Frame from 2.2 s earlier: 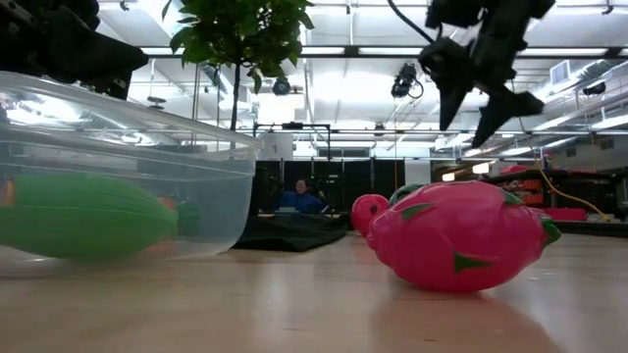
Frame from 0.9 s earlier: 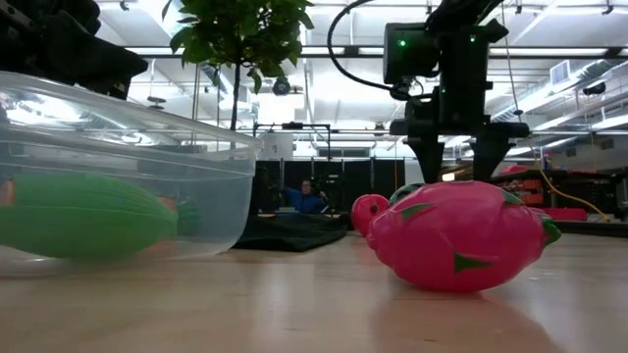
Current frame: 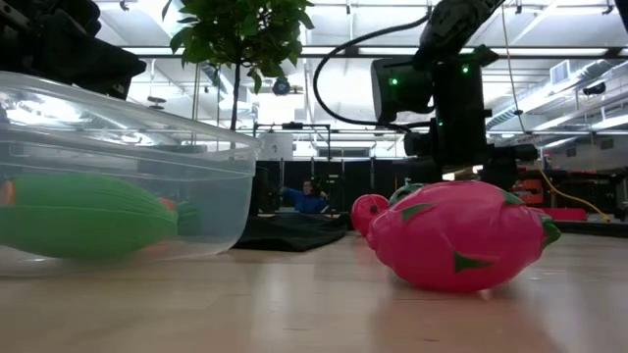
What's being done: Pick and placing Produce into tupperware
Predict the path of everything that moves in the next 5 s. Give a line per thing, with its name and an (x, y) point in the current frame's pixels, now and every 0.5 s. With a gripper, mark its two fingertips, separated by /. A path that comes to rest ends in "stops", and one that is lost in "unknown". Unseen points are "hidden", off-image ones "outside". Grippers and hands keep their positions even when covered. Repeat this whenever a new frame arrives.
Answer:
light green toy fruit: hidden hidden hidden hidden hidden hidden hidden hidden (441, 171) (381, 123) (322, 75)
robot's right gripper: (445, 232)/(492, 222) (439, 235)/(484, 225) (438, 239)/(481, 230) (443, 243)/(483, 236) (448, 243)/(479, 237) (447, 239)/(474, 233) (455, 232)/(482, 226) (456, 231)/(481, 225) (423, 189)/(447, 185) (354, 115)/(377, 122) (280, 29)/(302, 57)

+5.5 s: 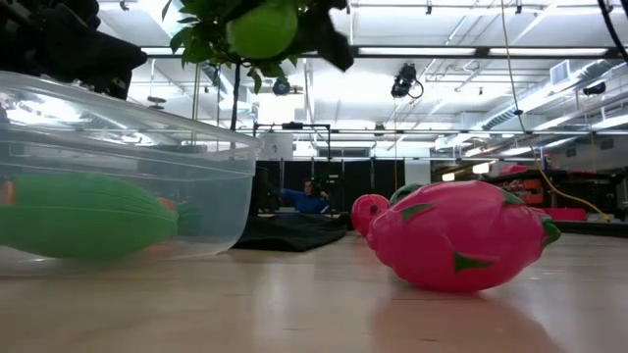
light green toy fruit: (262, 26) (231, 64) (200, 101) (186, 131) (184, 149) (191, 191) (198, 214) stops
robot's right gripper: (227, 28)/(252, 64) (141, 52)/(176, 88) (134, 123)/(171, 150) (145, 140)/(182, 164) (144, 143)/(184, 169) (134, 135)/(182, 168) (153, 79)/(186, 105) outside outside (388, 59)/(388, 79) (358, 100)/(367, 110)

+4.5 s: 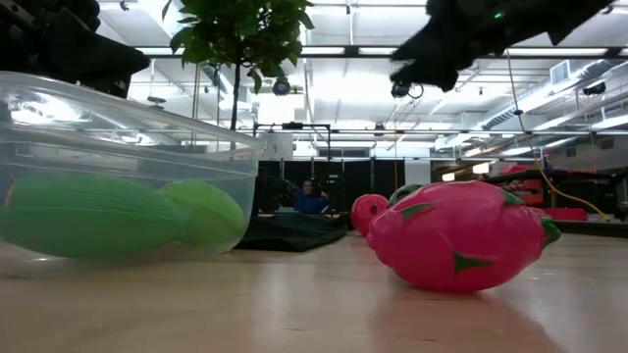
robot's right gripper: (388, 59)/(388, 79) (358, 100)/(367, 110) (352, 155)/(378, 160) (349, 154)/(383, 164) (341, 152)/(373, 157) (333, 168)/(366, 175) (341, 183)/(382, 190) (350, 196)/(389, 199) (352, 229)/(393, 228) (349, 232)/(389, 230) (351, 233)/(388, 231)

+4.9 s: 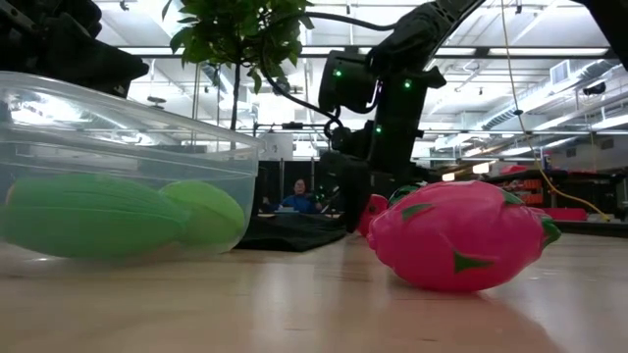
red toy apple: (372, 216) (373, 216) (374, 216) (364, 188) (326, 115) (276, 58) (209, 85) (170, 109) (160, 120) (141, 138) (112, 162)
toy corn in green husk: (92, 217) (92, 217) (92, 217) (92, 217) (92, 217) (92, 217) (92, 217) (92, 217) (96, 217) (102, 216) (109, 216)
robot's right gripper: (350, 233)/(389, 231) (355, 232)/(385, 231) (356, 232)/(384, 231) (350, 208)/(376, 211) (306, 123)/(330, 144) (257, 38)/(277, 81) (171, 43)/(200, 87) (124, 91)/(160, 138) (122, 120)/(159, 161) (116, 111)/(158, 162) (113, 81)/(153, 136)

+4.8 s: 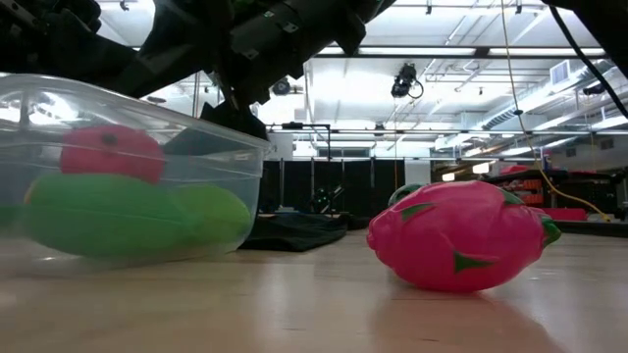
robot's left gripper: (146, 63)/(142, 59) (146, 64)/(141, 60) (146, 64)/(141, 60) (146, 64)/(141, 59) (146, 64)/(141, 59) (146, 65)/(141, 60) (144, 75)/(139, 71) (144, 77)/(139, 72) stops
robot's right gripper: (112, 106)/(158, 162) (171, 17)/(193, 61) (343, 36)/(354, 54) outside (391, 23)/(397, 39) (387, 68)/(413, 84) (398, 136)/(443, 150) (390, 168)/(443, 173) (388, 193)/(445, 194) (395, 211)/(453, 208) (398, 235)/(457, 232)

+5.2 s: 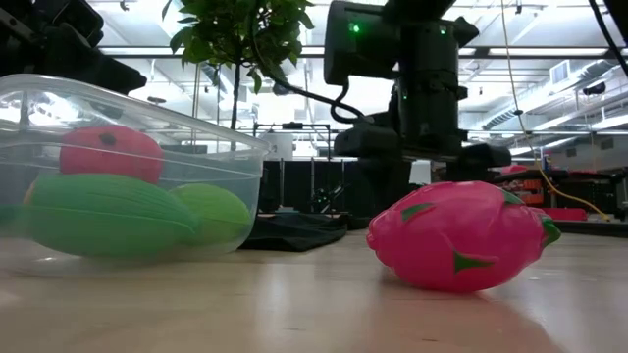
red toy apple: (112, 162) (112, 162) (112, 162) (112, 162) (112, 162) (112, 162) (112, 162) (111, 162) (110, 162) (105, 163) (93, 167)
dark green toy watermelon: (416, 216) (415, 216) (414, 216) (407, 207) (391, 186) (327, 137) (263, 87) (216, 68) (196, 97) (183, 120) (181, 134)
robot's left gripper: (143, 81)/(138, 76) (143, 81)/(138, 77) (143, 81)/(138, 77) (143, 80)/(138, 77) (143, 80)/(138, 76) (143, 78)/(139, 75) (145, 71)/(140, 67) stops
robot's right gripper: (394, 241)/(454, 239) (382, 242)/(440, 243) (389, 242)/(434, 242) (390, 242)/(433, 242) (366, 213)/(405, 219) (302, 118)/(333, 136) (233, 41)/(264, 80) (170, 83)/(208, 127) (129, 104)/(173, 151) (133, 110)/(184, 159) (140, 75)/(182, 125)

